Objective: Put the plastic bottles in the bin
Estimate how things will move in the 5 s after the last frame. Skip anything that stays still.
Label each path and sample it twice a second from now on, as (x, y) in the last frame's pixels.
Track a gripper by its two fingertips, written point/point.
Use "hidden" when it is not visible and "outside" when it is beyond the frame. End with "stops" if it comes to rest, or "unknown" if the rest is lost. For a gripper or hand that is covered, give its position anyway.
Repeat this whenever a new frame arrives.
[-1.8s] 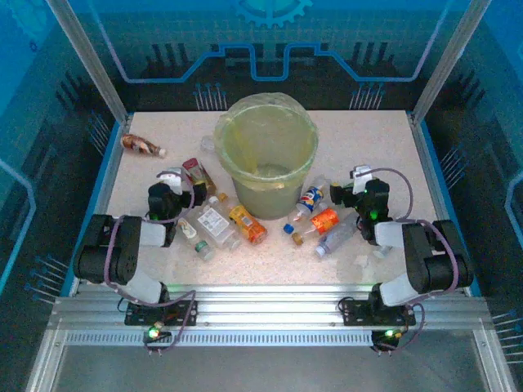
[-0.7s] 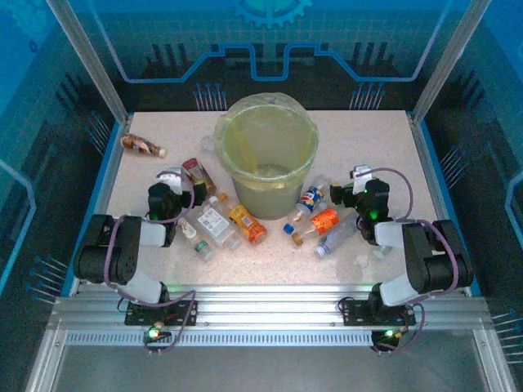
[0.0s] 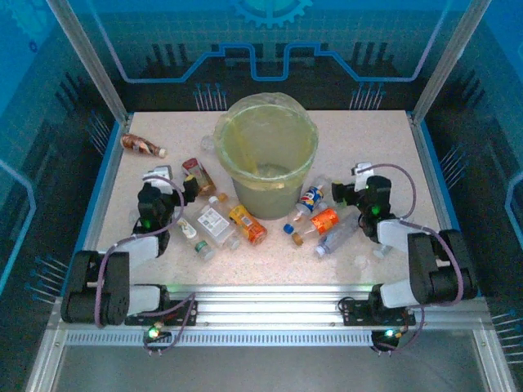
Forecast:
clear bottle with blue label and white cap: (155, 218) (155, 218) (155, 218) (155, 218) (155, 218) (152, 222) (141, 187) (145, 126) (187, 65) (272, 96) (283, 129)
robot's left gripper: (162, 178)/(190, 177) (144, 166)/(168, 149) (144, 227)/(158, 199) (148, 240)/(154, 211) (149, 237)/(154, 209) (150, 236)/(152, 217) (143, 201)/(143, 184) (141, 137)/(142, 121) (179, 61)/(190, 52) (267, 85)/(283, 90) (279, 119)/(296, 128)
robot's right gripper: (338, 182)/(365, 178) (354, 173)/(384, 175) (356, 178)/(387, 181) (353, 182)/(384, 185) (347, 180)/(378, 183) (344, 181)/(376, 183) (342, 181)/(374, 184) (345, 178)/(377, 182) (352, 181)/(384, 189) (356, 186)/(387, 197) (357, 190)/(388, 202)

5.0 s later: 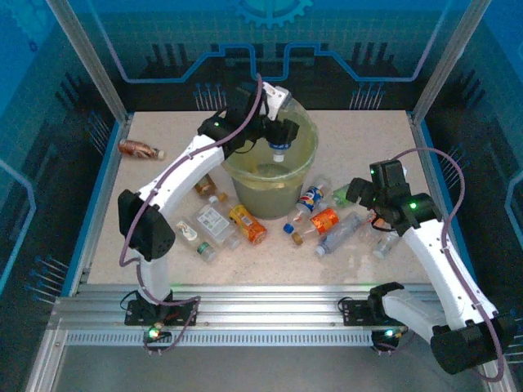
clear bottle with blue label and white cap: (283, 129) (279, 156) (277, 168) (269, 167) (265, 166) stops
robot's left gripper: (279, 120)/(295, 128) (277, 138)/(294, 146) (273, 140)/(297, 151) (257, 110)/(286, 119) (151, 106)/(179, 92) (124, 145)/(140, 121) (129, 149)/(141, 125) (130, 158)/(140, 135) (134, 163)/(144, 141) (138, 160)/(142, 149) (145, 158)/(150, 148)
robot's right gripper: (357, 190)/(388, 202) (357, 190)/(388, 202) (358, 190)/(389, 202) (359, 191)/(390, 204) (359, 193)/(390, 205) (354, 193)/(385, 205) (348, 193)/(378, 204) (346, 195)/(377, 205) (345, 193)/(376, 203) (345, 193)/(376, 202) (348, 189)/(380, 198)

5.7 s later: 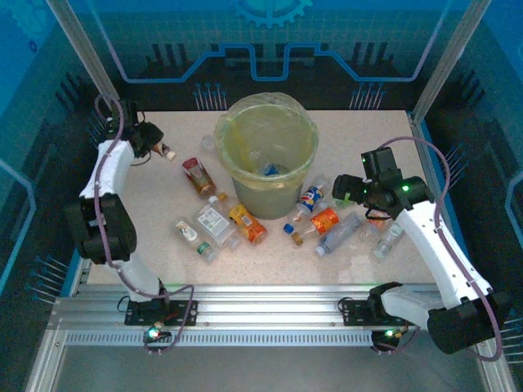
brown coffee bottle: (152, 141) (173, 117) (205, 96) (259, 115) (275, 137) (272, 146) (275, 163) hidden hidden hidden hidden
robot's left gripper: (148, 145)/(156, 136) (152, 115)/(164, 108) (201, 95)/(213, 92) (260, 108)/(271, 112) (272, 132)/(283, 139) (266, 139)/(276, 146) (261, 145)/(279, 158) (257, 138)/(280, 155) (233, 125)/(263, 140) (209, 141)/(241, 149) (205, 143)/(237, 148)
robot's right gripper: (340, 189)/(371, 198) (338, 192)/(369, 202) (338, 197)/(368, 207) (345, 203)/(375, 215) (353, 208)/(383, 221) (357, 212)/(388, 225) (370, 226)/(400, 242) (368, 228)/(395, 247) (376, 229)/(400, 248) (387, 223)/(405, 241) (388, 219)/(404, 235)

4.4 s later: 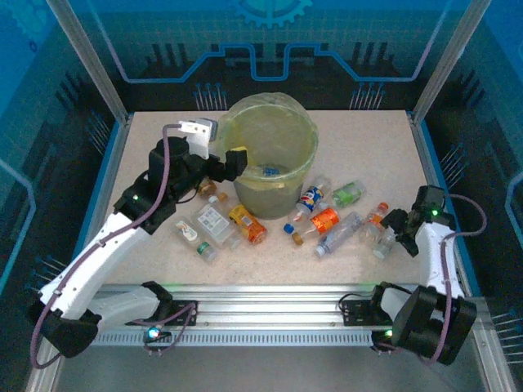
clear bottle with translucent cap: (391, 238) (391, 238) (391, 238) (393, 237) (396, 231) (392, 195) (349, 150) (310, 152) (271, 155) (255, 158) (254, 166)
robot's left gripper: (212, 140)/(243, 149) (206, 143)/(237, 148) (203, 143)/(235, 147) (201, 143)/(233, 147) (200, 143)/(231, 146) (194, 151)/(225, 151) (168, 168)/(198, 159) (164, 184)/(193, 172) (162, 192)/(191, 180) stops
robot's right gripper: (387, 226)/(405, 244) (388, 218)/(404, 234) (387, 221)/(402, 236) (390, 225)/(403, 239) (396, 225)/(408, 237) (394, 180)/(410, 189) (332, 123)/(350, 126) (248, 100)/(266, 95) (241, 148)/(255, 142) (241, 162)/(254, 154) (238, 168)/(254, 159)

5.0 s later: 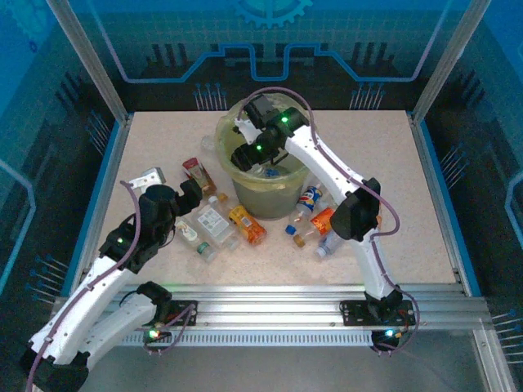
clear bottle with translucent cap: (254, 166) (263, 173) stops
robot's left gripper: (161, 196)/(190, 183) (164, 198)/(191, 183) (171, 224)/(194, 206) (177, 241)/(197, 220) (179, 249)/(199, 228) (183, 249)/(201, 229) (182, 245)/(199, 226) (180, 247)/(198, 225) (178, 250)/(197, 228) (180, 252)/(196, 234) (181, 252)/(193, 238)
robot's right gripper: (238, 168)/(254, 159) (242, 159)/(262, 149) (257, 133)/(286, 120) (308, 146)/(344, 137) (330, 169)/(366, 168) (343, 174)/(380, 178) (338, 175)/(374, 178) (335, 175)/(371, 177) stops

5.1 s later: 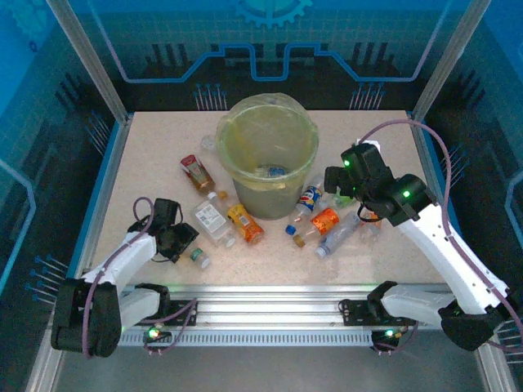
clear bottle with green neck band: (186, 245) (176, 196) (188, 139) (244, 105) (270, 123) (273, 140) (277, 156) (280, 166) stops
robot's left gripper: (181, 251)/(193, 238) (170, 200)/(182, 188) (181, 135)/(193, 125) (245, 99)/(260, 94) (263, 122)/(279, 120) (261, 141)/(277, 139) (253, 147)/(279, 143) (241, 135)/(270, 130) (227, 147)/(255, 142) (221, 152)/(249, 147) (220, 152)/(247, 146)
robot's right gripper: (335, 175)/(371, 178) (349, 187)/(385, 193) (359, 194)/(395, 202) (357, 197)/(393, 205) (357, 201)/(392, 211) (360, 206)/(394, 218) (362, 223)/(390, 241) (364, 229)/(389, 249) (364, 229)/(388, 244) (364, 223)/(385, 234) (369, 221)/(385, 231)

